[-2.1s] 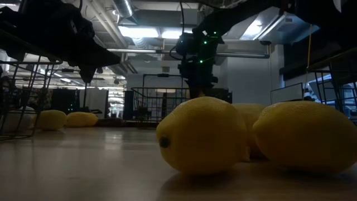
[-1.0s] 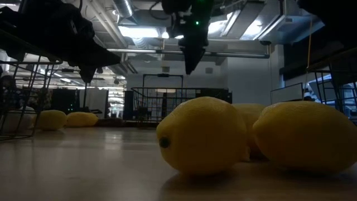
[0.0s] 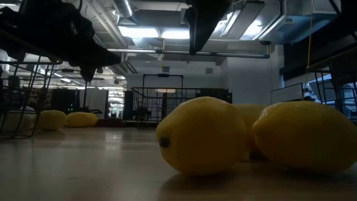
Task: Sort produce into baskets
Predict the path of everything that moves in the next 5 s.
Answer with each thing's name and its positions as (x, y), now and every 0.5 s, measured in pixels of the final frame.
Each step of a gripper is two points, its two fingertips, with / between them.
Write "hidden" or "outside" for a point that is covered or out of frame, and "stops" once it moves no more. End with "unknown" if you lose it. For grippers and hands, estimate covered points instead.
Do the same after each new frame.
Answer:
orange carrot: hidden hidden hidden hidden hidden hidden (211, 94) (237, 65) (286, 24) hidden hidden
robot's left gripper: (120, 61)/(120, 60) (120, 61)/(120, 61) (117, 69)/(117, 68) (119, 66)/(118, 66) stops
robot's right gripper: (197, 51)/(193, 56) (220, 87)/(215, 86) (215, 91)/(220, 92) (197, 113)/(208, 115) (196, 133)/(207, 132) (198, 135)/(203, 135) (197, 112)/(201, 114) (231, 70)/(234, 73) (279, 17)/(281, 25) outside outside

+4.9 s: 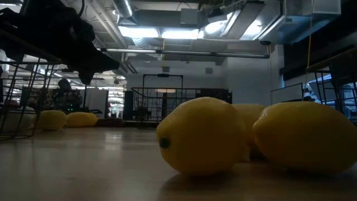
robot's right gripper: outside outside outside outside outside (315, 38)/(329, 45) (280, 67)/(294, 64) (271, 96)/(286, 91) (274, 121)/(289, 117) (270, 125)/(285, 122) (271, 131)/(285, 127)

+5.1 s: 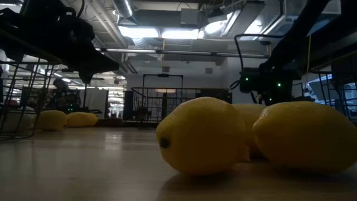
red chili pepper: hidden hidden hidden hidden (261, 79) (274, 53) (307, 38) hidden hidden hidden hidden
robot's right gripper: (271, 132)/(285, 128) (274, 132)/(281, 130) (272, 131)/(278, 129) (269, 114)/(274, 110) (264, 79)/(269, 76) (281, 52)/(286, 52) (332, 28)/(336, 31) outside outside outside outside

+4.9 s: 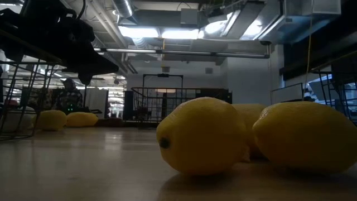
yellow lemon: (249, 130) (249, 130) (249, 130) (249, 130) (249, 130) (249, 130) (249, 130) (251, 129) (254, 127) (235, 92) (210, 62)
robot's right gripper: outside outside outside outside outside/(246, 21) (230, 35)/(246, 72) (238, 99)/(253, 117) (241, 128)/(256, 130) (247, 132)/(256, 130) (224, 94)/(233, 92) (204, 65)/(210, 62)

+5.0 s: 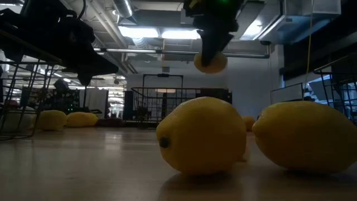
yellow lemon: (210, 62) (203, 70) (197, 83) (194, 104) hidden hidden hidden hidden hidden hidden hidden
robot's left gripper: (118, 70)/(118, 70) (118, 70)/(118, 70) (118, 71)/(117, 70) (117, 73)/(117, 72) (117, 73)/(117, 72) (117, 73)/(117, 72) (117, 73)/(117, 72) (117, 73)/(117, 72) (117, 73)/(117, 72) (122, 57)/(121, 49) (92, 34)/(87, 27)
robot's right gripper: (204, 65)/(210, 62) (196, 72)/(203, 70) (191, 81)/(200, 80) (191, 107)/(200, 105) (191, 109)/(200, 108) (192, 109)/(201, 107) (187, 108)/(196, 107) (183, 110)/(196, 109) (177, 68)/(191, 68) (182, 19)/(197, 19) (204, 13)/(224, 8)

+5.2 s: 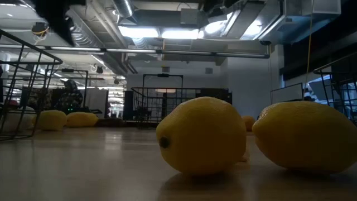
white garlic bulb: (24, 118) (24, 118) (24, 118) (24, 118) (24, 118) (24, 118) (24, 118) (25, 119) (32, 119) (47, 119) (51, 118)
yellow lemon: (51, 120) (51, 120) (51, 120) (51, 120) (51, 120) (51, 120) (51, 120) (51, 120) (54, 120) (60, 121) (60, 121)
robot's left gripper: (73, 48)/(70, 43) (53, 72)/(48, 71) (38, 86)/(32, 87) (35, 96)/(29, 97) (36, 100)/(30, 99) (31, 104)/(25, 104) (30, 103)/(24, 103) (25, 107)/(19, 108) (41, 109)/(35, 110) (54, 108)/(48, 109) (58, 100)/(53, 100)
robot's right gripper: (205, 12)/(225, 9) (203, 20)/(223, 15) stops

